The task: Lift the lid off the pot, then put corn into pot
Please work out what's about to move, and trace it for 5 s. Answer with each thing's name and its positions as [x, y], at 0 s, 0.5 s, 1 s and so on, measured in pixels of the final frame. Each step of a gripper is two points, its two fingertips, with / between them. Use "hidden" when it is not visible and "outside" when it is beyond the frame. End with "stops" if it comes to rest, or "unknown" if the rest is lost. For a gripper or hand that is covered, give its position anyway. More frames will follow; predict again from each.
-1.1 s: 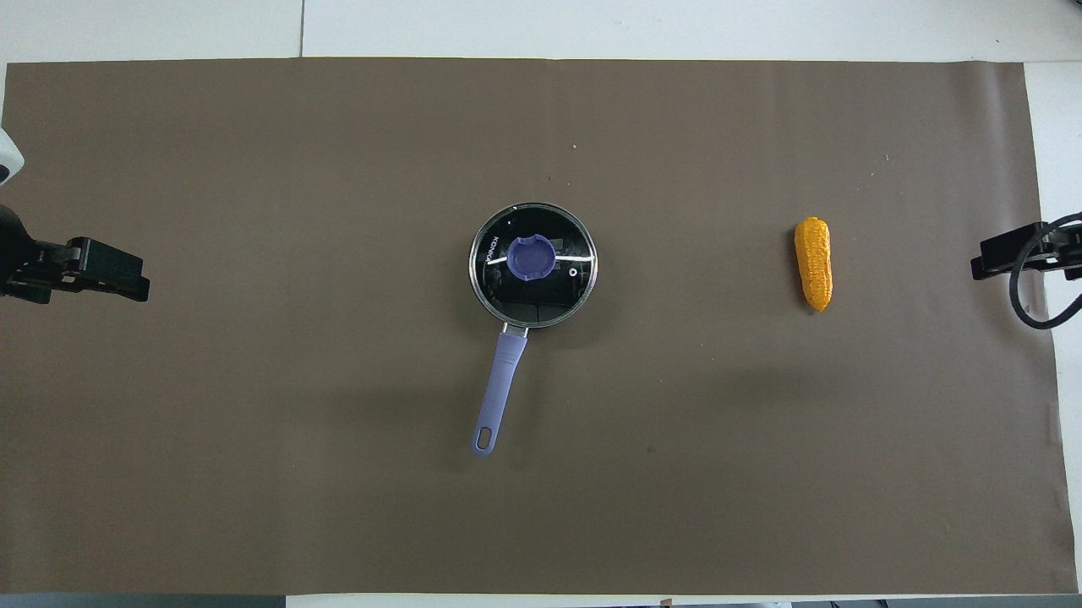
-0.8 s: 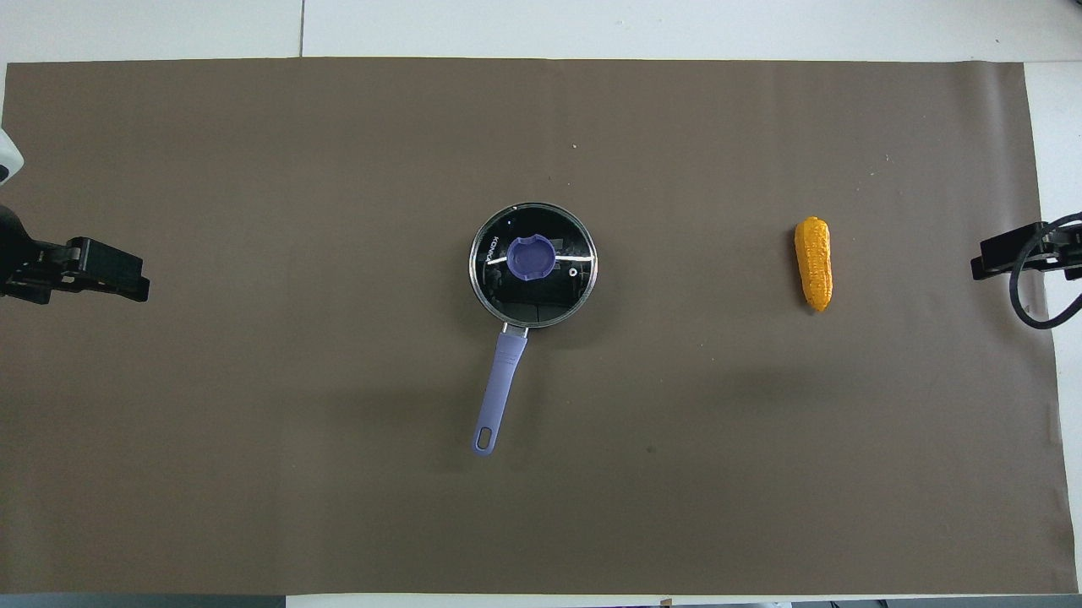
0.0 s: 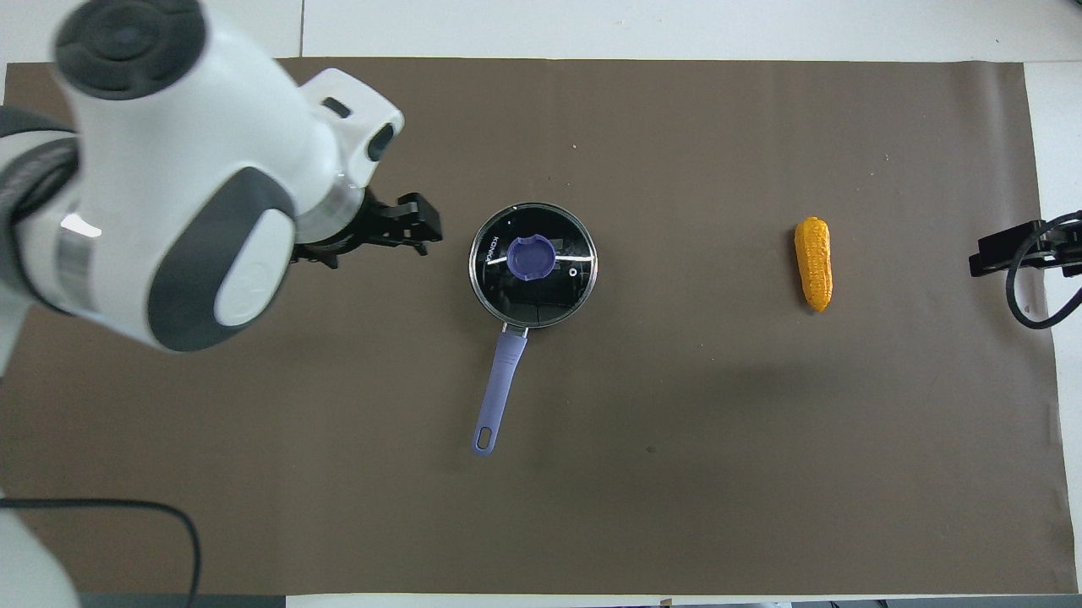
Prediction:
glass lid with purple knob: [533, 265] [533, 265] [533, 265] [533, 265] [533, 265] [533, 265] [520, 258] [417, 229] [217, 221] [170, 266] [181, 292]
yellow corn cob: [813, 263] [813, 263] [813, 263] [812, 263] [805, 261] [799, 255] [790, 252] [783, 247] hidden hidden [549, 280]
robot's left gripper: [416, 244]/[334, 257] [559, 245]/[491, 259] [559, 239]/[492, 252] [559, 245]/[495, 259] [560, 250]/[502, 263] [554, 253]/[509, 264] [553, 250]/[507, 261] [443, 206]/[390, 222] [204, 207]/[154, 210] [172, 263]/[129, 264] [186, 284]/[144, 290]
robot's right gripper: [1064, 265]/[977, 266] [910, 257]/[839, 261] [873, 269]/[811, 269] [842, 273]/[787, 270] [811, 266]/[786, 267] [813, 258]/[788, 260] [803, 259]/[778, 261] [764, 241]/[737, 243] [587, 252]/[559, 250] [533, 279]/[505, 277] [549, 281]/[523, 279]

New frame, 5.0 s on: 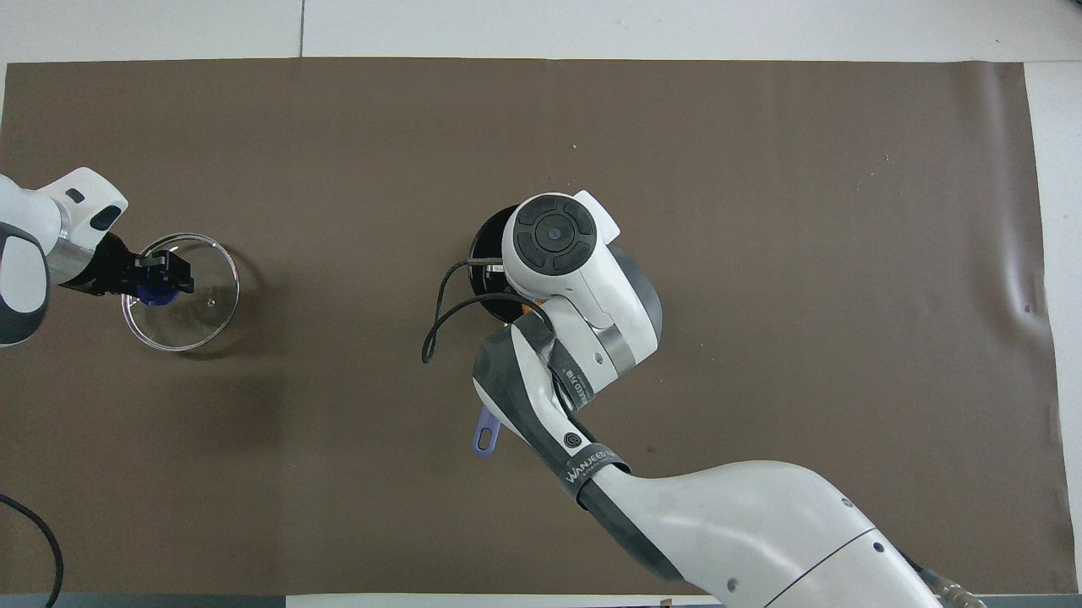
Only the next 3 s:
robot's left gripper: [186, 284]/[144, 289] [191, 289]/[149, 295] [196, 289]/[145, 296] [170, 255]/[103, 262] [136, 257]/[47, 262] [154, 288]/[65, 291] [149, 277]/[57, 279]
robot's right gripper: [549, 281]/[523, 279] [572, 276]/[513, 274] [737, 214]/[658, 214] [1018, 259]/[920, 261] [1043, 264]/[948, 265] stops

